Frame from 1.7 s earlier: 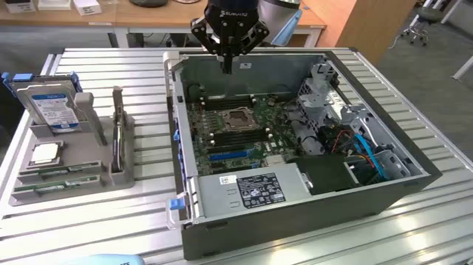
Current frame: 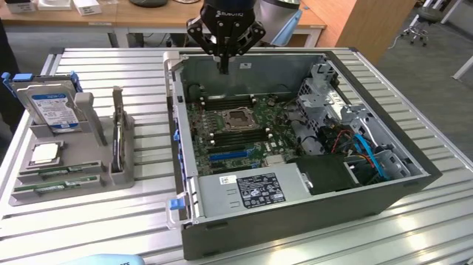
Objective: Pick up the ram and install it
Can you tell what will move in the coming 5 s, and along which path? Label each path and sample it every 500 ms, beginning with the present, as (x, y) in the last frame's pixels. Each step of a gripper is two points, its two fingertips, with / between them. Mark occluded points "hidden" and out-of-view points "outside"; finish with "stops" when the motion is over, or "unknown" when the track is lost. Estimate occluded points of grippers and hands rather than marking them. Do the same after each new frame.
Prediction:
gripper: (222, 71)/(222, 72) (218, 72)/(218, 72) (213, 73)/(213, 73) (208, 73)/(208, 73) (201, 73)/(201, 73) (194, 74)/(194, 74) (187, 75)/(187, 75) (179, 75)/(179, 75) (169, 76)/(169, 76) (160, 77)/(160, 77) (151, 78)/(150, 78)

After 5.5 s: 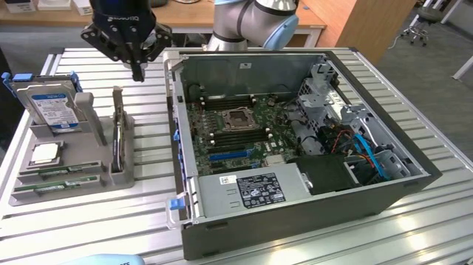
gripper: (141, 78)/(141, 78) (131, 79)/(131, 79) (121, 80)/(121, 80) (111, 81)/(111, 81) (101, 82)/(101, 82) (92, 82)/(92, 82) (82, 83)/(82, 83) (71, 84)/(71, 84) (61, 85)/(60, 85) (51, 86)/(51, 86) (50, 87)/(50, 87)

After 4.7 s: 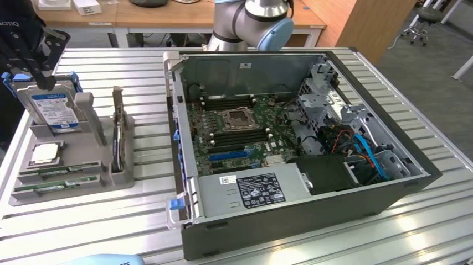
gripper: (50, 86)/(50, 86) (50, 87)/(50, 87) (50, 87)/(50, 87) (50, 87)/(49, 87) (49, 88)/(49, 88) (49, 88)/(48, 88) (48, 88)/(48, 88) (47, 91)/(47, 91) (46, 95)/(46, 95) (44, 100)/(44, 100) (42, 104)/(42, 104)

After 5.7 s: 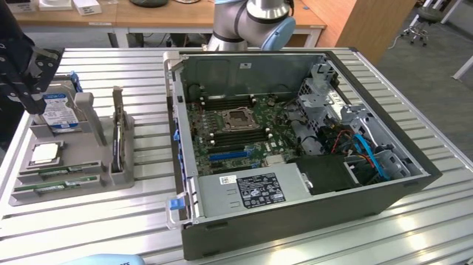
gripper: (41, 110)/(40, 110) (40, 110)/(40, 111) (42, 111)/(42, 111) (46, 110)/(46, 110) (49, 110)/(48, 110) (51, 110)/(51, 110) stops

